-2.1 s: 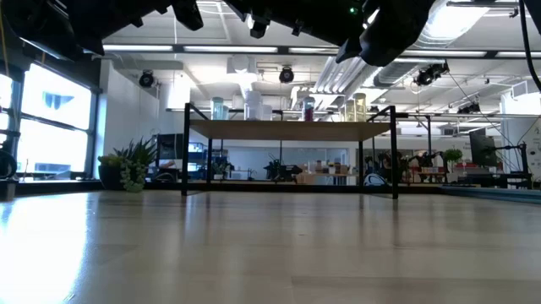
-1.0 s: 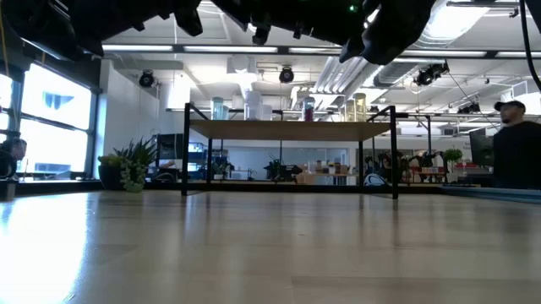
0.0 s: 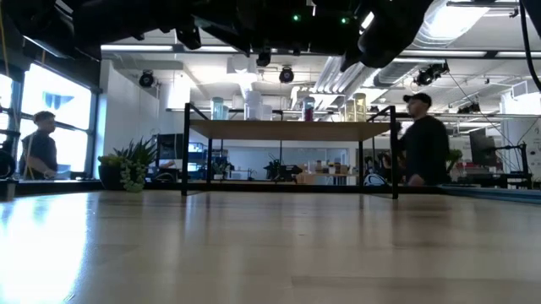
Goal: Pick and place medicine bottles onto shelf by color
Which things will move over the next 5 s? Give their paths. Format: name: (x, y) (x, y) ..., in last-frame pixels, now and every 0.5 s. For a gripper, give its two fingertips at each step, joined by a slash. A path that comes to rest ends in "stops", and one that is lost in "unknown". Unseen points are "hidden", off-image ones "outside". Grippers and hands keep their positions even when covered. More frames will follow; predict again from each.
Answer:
light blue medicine bottle: hidden hidden hidden hidden hidden hidden hidden (203, 11) (199, 30) (201, 46) (202, 53)
robot's left gripper: outside outside outside (212, 4)/outside (207, 17)/(201, 4) (207, 12)/(203, 6) (207, 14)/(204, 7) (208, 17)/(205, 11) (206, 36)/(206, 32) (206, 52)/(207, 49) (209, 60)/(210, 57)
robot's right gripper: (194, 12)/(202, 25) (192, 13)/(195, 19) (184, 14)/(188, 21) (184, 14)/(188, 20) (185, 13)/(189, 19) (185, 13)/(189, 20) (185, 15)/(192, 24) (195, 25)/(204, 36) (215, 8)/(222, 19) outside outside/(240, 2)

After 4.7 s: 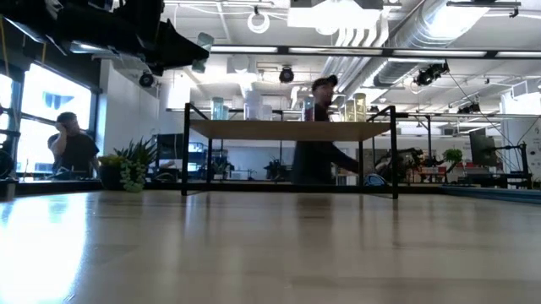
light blue medicine bottle: (202, 52) (203, 53) (203, 52) (203, 38) (203, 32) stops
robot's left gripper: (208, 58)/(209, 55) (208, 61)/(210, 58) (210, 56)/(210, 52) (211, 42)/(209, 38) (211, 38)/(210, 35) (212, 32)/(211, 28) (212, 30)/(211, 26) (212, 33)/(211, 28) stops
robot's right gripper: outside outside/(227, 7) (206, 14)/(211, 22) (204, 8)/(208, 18) (203, 5)/(207, 17) (203, 7)/(207, 18) (196, 13)/(201, 24) (195, 14)/(200, 24) (197, 7)/(202, 17) (199, 11)/(203, 18) (200, 13)/(203, 20)

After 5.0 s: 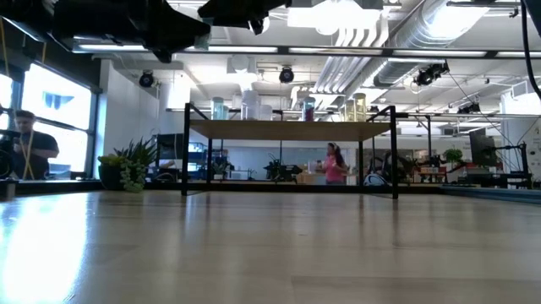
light blue medicine bottle: (205, 30) (203, 32) (205, 32) (218, 35) (226, 34) (227, 40) (216, 78) (215, 99) (216, 106) stops
robot's left gripper: (212, 36)/(211, 31) (207, 40)/(208, 31) (206, 46)/(206, 37) (200, 45)/(202, 37) (187, 34)/(189, 23) (184, 34)/(185, 23) stops
robot's right gripper: (200, 13)/(203, 20) (201, 16)/(204, 22) (203, 20)/(206, 25) (216, 26)/(220, 31) (226, 30)/(230, 35) (223, 38)/(228, 42) (213, 74)/(217, 77) (212, 92)/(216, 93) stops

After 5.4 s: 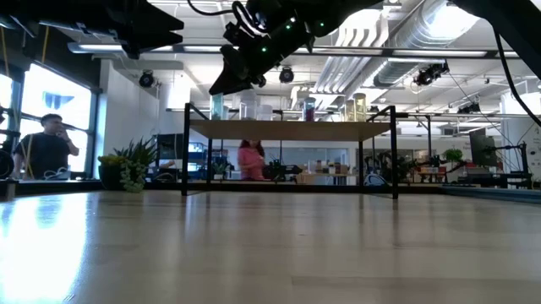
robot's left gripper: (184, 38)/(185, 27) (184, 38)/(185, 27) (183, 40)/(185, 29) (183, 40)/(185, 28) (185, 42)/(186, 31) (192, 34)/(199, 29) (224, 44)/(230, 52) (238, 67)/(241, 74) (233, 81)/(236, 87) (237, 76)/(237, 80) (233, 84)/(233, 84)
robot's right gripper: (211, 92)/(216, 94) (218, 71)/(224, 74) (249, 45)/(253, 50) (249, 25)/(254, 31) (232, 46)/(238, 50) (251, 42)/(257, 44) (280, 23)/(285, 26) (286, 31)/(291, 33) stops

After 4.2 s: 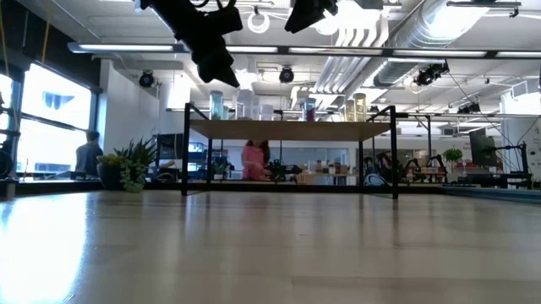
white medicine bottle: (244, 106) (244, 106) (244, 106) (245, 106) (249, 106) (255, 106) stops
robot's left gripper: (235, 80)/(237, 85) (234, 79)/(234, 82) (233, 85)/(233, 85) (233, 100)/(233, 100) (236, 107)/(236, 107) (246, 105)/(246, 105) (250, 101)/(250, 101) (246, 99)/(246, 99) (244, 71)/(244, 71) (236, 76)/(236, 76) (239, 96)/(239, 96)

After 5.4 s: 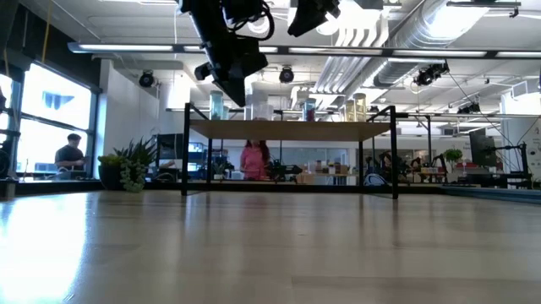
robot's left gripper: (241, 105)/(241, 105) (253, 102)/(253, 102) (255, 103)/(255, 103) (244, 93)/(244, 93) (246, 95)/(246, 95) (251, 94)/(251, 94) (255, 93)/(255, 93) (261, 74)/(261, 74) (267, 65)/(267, 65) (265, 88)/(265, 88) (271, 100)/(271, 100)

